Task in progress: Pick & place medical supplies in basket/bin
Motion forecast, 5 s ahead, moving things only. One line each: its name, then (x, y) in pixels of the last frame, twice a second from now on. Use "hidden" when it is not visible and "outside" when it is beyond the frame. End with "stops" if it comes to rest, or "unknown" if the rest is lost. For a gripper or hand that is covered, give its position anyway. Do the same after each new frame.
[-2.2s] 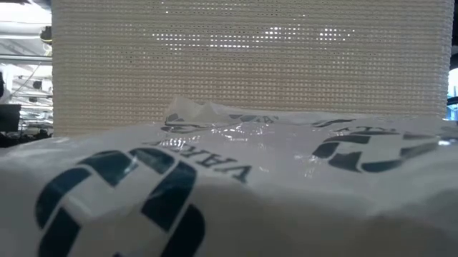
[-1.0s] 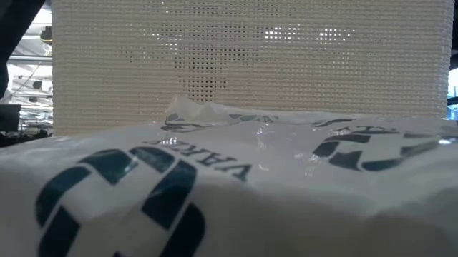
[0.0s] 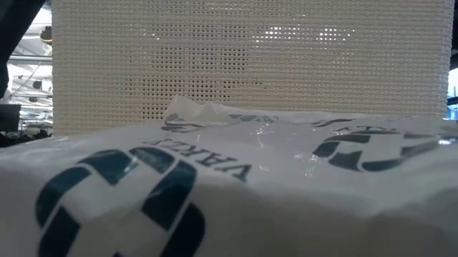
cream woven mesh basket: (251, 71) (251, 71) (251, 71) (251, 71) (251, 71) (246, 71) (230, 71) (225, 71) (220, 71) stops

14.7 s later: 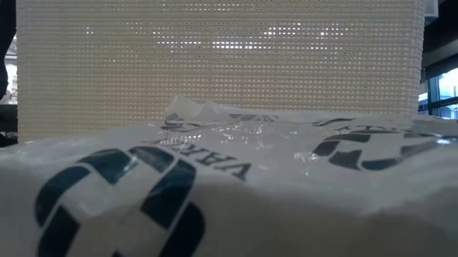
cream woven mesh basket: (219, 71) (219, 71) (219, 71) (219, 71) (219, 71) (219, 71) (213, 71) (203, 71) stops

